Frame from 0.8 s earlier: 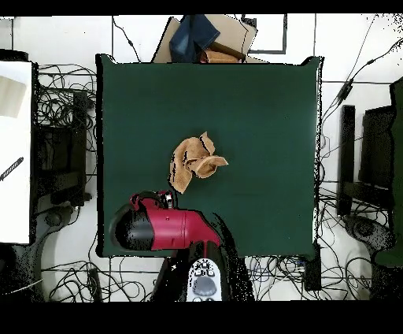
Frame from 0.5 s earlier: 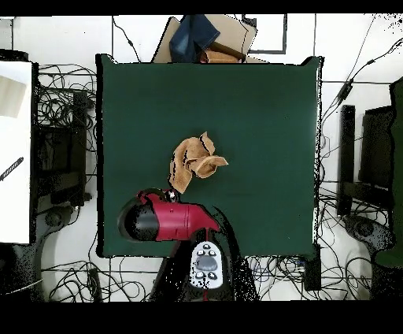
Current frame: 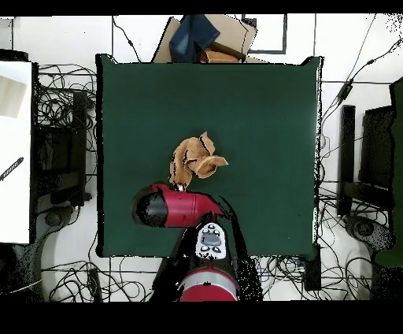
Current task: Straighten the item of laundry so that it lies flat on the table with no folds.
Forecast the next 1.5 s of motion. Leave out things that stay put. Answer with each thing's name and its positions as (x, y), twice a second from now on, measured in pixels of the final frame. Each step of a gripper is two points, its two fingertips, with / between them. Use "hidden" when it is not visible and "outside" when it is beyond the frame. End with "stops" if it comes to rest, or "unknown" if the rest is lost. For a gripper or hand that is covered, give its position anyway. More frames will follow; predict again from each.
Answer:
gripper: (168, 185)/(180, 184) (176, 183)/(187, 182) (180, 183)/(191, 182) (180, 176)/(192, 175)

